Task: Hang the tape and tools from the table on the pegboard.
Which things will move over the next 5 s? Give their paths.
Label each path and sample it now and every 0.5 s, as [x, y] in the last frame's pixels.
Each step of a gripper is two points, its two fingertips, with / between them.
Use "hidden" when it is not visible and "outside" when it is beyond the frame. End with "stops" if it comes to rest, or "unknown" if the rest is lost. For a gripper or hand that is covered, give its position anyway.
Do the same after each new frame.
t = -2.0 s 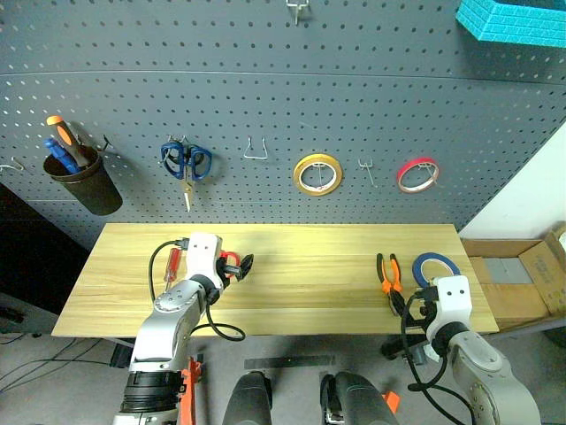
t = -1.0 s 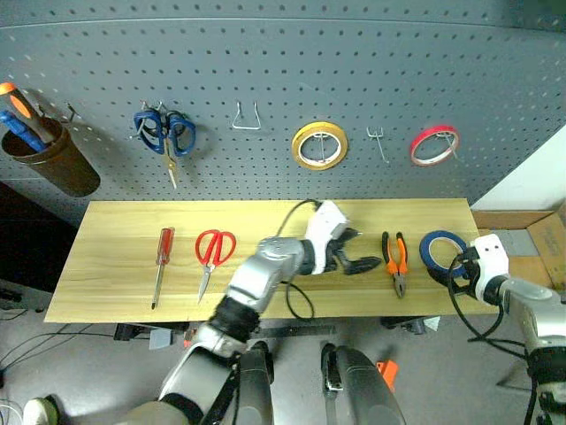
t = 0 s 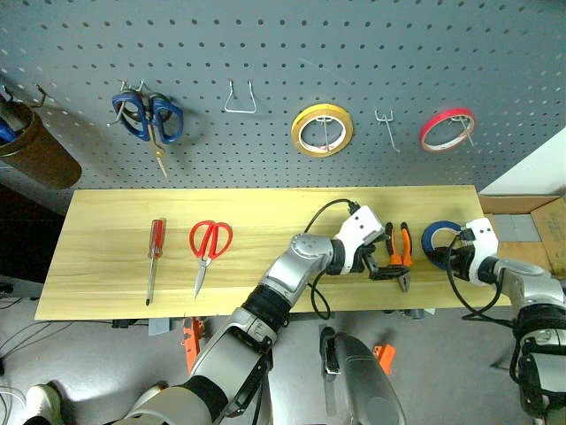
blue tape roll: [445, 243] [455, 243] [418, 167] [386, 157] [375, 162] [365, 164] [357, 159] [379, 156] [377, 154] [378, 154] [388, 163]
orange and black pliers: [401, 255] [395, 258] [386, 267] [386, 271] [385, 268] [384, 265] [385, 259] [398, 264] [400, 264] [377, 256] [310, 166]
red scissors: [208, 251] [208, 262] [213, 270] [215, 273] [214, 271] [213, 269] [213, 263] [215, 259] [214, 258] [210, 258] [221, 257]
red-handled screwdriver: [154, 259] [157, 271] [164, 276] [167, 279] [166, 277] [165, 275] [165, 269] [165, 265] [164, 264] [160, 265] hidden
left gripper: [410, 269]/[389, 236] [372, 282]/[354, 243] [327, 200]/[295, 174] [334, 193]/[302, 168] [327, 218]/[297, 193] [319, 247]/[291, 221] [313, 272]/[288, 245] [329, 272]/[303, 243] [333, 275]/[307, 246] [317, 270]/[288, 245] [261, 217]/[214, 207]
right gripper: [429, 253]/[441, 248] [425, 264]/[436, 256] [383, 190]/[394, 181] [356, 182]/[368, 170] [359, 206]/[376, 195] [364, 235]/[388, 221] [369, 243]/[397, 228] [386, 237]/[406, 235] [390, 244]/[405, 241] [360, 249]/[384, 237] [289, 168]/[325, 148]

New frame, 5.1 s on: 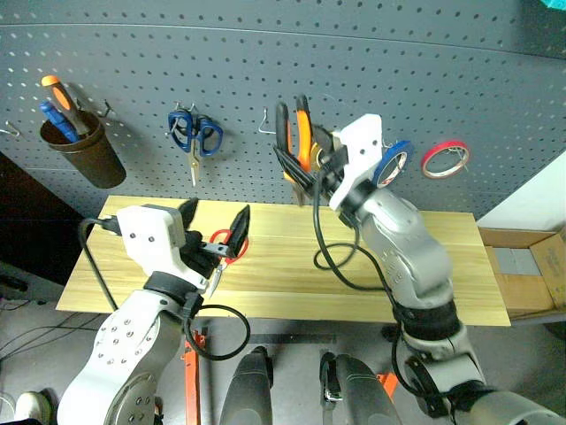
blue tape roll: [390, 165] [403, 171] [399, 173] [399, 173] [401, 173] [404, 175] [404, 175] [405, 176] [406, 176] [407, 175] [405, 168]
orange and black pliers: [294, 144] [300, 62] [288, 64] [290, 90] [296, 77] [302, 90] [302, 92] [299, 93] [297, 102] [294, 109] [278, 107]
red scissors: [224, 257] [236, 253] stops
left gripper: [249, 205]/[197, 197] [245, 175]/[196, 168] [274, 179]/[232, 167] [272, 184]/[230, 171] [264, 182]/[223, 167] [260, 182]/[217, 166] [261, 181]/[218, 165] [261, 181]/[218, 166] [261, 182]/[218, 168] [257, 193]/[214, 182] [237, 242]/[198, 238]
right gripper: [273, 147]/[311, 127] [276, 55]/[322, 36] [265, 55]/[310, 41] [270, 81]/[310, 69] [274, 66]/[318, 55] [282, 77]/[325, 66] [281, 80]/[325, 69] [276, 92]/[319, 79] [273, 115]/[316, 99] [272, 148]/[313, 126] [273, 227]/[303, 189]

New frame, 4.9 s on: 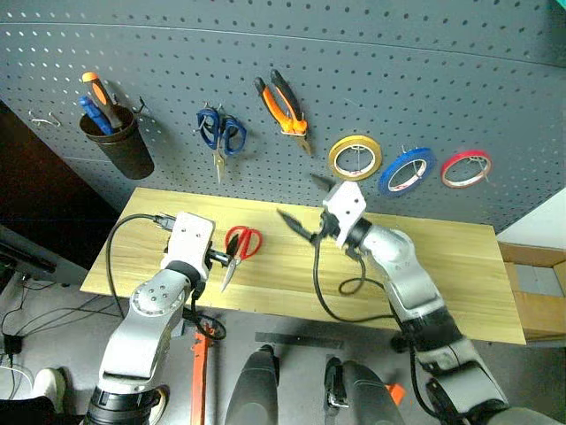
blue tape roll: [407, 172] [396, 155] [395, 144] [389, 143] [392, 144] [387, 156] [389, 167] [392, 168] [388, 168] stops
orange and black pliers: [283, 111] [257, 93] [247, 82] [239, 81] [243, 81] [251, 97] [263, 109] [271, 111] [269, 111] stops
red scissors: [239, 252] [224, 249] [219, 245] [216, 246] [218, 243] [193, 225] [172, 205] [204, 155] [204, 152] [198, 150] [193, 149]
left gripper: [238, 234]/[199, 230] [234, 275]/[192, 267] [225, 267]/[189, 261] [213, 264]/[198, 261] [218, 259]/[210, 259] [199, 247]/[190, 247] [181, 228]/[170, 227] [210, 183]/[200, 182] [212, 181]/[201, 179] [215, 184]/[193, 179] [218, 186]/[185, 180]
right gripper: [277, 210]/[310, 174] [258, 293]/[273, 249] [256, 279]/[273, 236] [261, 271]/[280, 230] [272, 254]/[293, 215] [277, 232]/[303, 193] [277, 219]/[305, 179] [276, 210]/[306, 174] [281, 209]/[310, 174] [286, 211]/[317, 177] [292, 213]/[324, 180]

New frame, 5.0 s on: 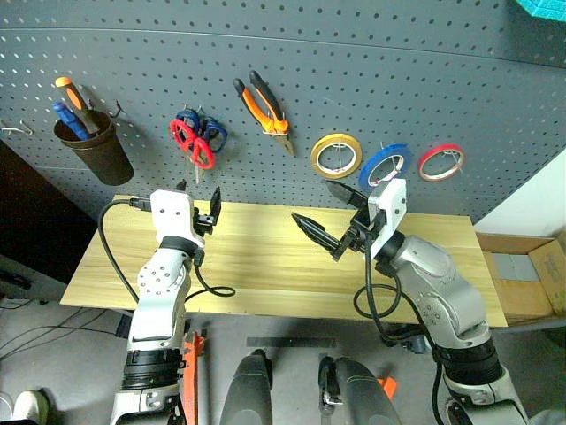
blue tape roll: [385, 168] [383, 154] [384, 143] [382, 136] [383, 147] [385, 164] [390, 169] [386, 168] [381, 167] [390, 171] [390, 171]
orange and black pliers: [265, 112] [253, 97] [239, 83] [225, 76] [236, 83] [257, 104] [269, 109] [264, 109] [258, 110] [272, 111] [272, 111]
red scissors: [193, 149] [176, 137] [160, 127] [150, 126] [155, 129] [181, 140] [200, 142] [199, 142] [187, 143] [200, 140] [204, 142]
red-handled screwdriver: hidden [171, 250] [165, 250] [160, 251] [161, 231] [76, 70] hidden [65, 65] [71, 104] [110, 107] [112, 110]
left gripper: [218, 186]/[185, 180] [188, 225]/[151, 222] [177, 233]/[146, 231] [173, 227]/[157, 225] [173, 205]/[160, 203] [87, 43]/[62, 42] [54, 1]/[32, 1] [61, 30]/[43, 30] [68, 78]/[51, 78] [112, 65]/[64, 71] [254, 115]/[199, 104]
right gripper: [292, 213]/[324, 180] [232, 234]/[263, 197] [213, 248]/[241, 211] [225, 245]/[252, 209] [233, 213]/[264, 179] [224, 184]/[259, 150] [182, 168]/[224, 126] [182, 174]/[220, 131] [191, 176]/[225, 135] [197, 181]/[232, 139] [261, 205]/[294, 171]

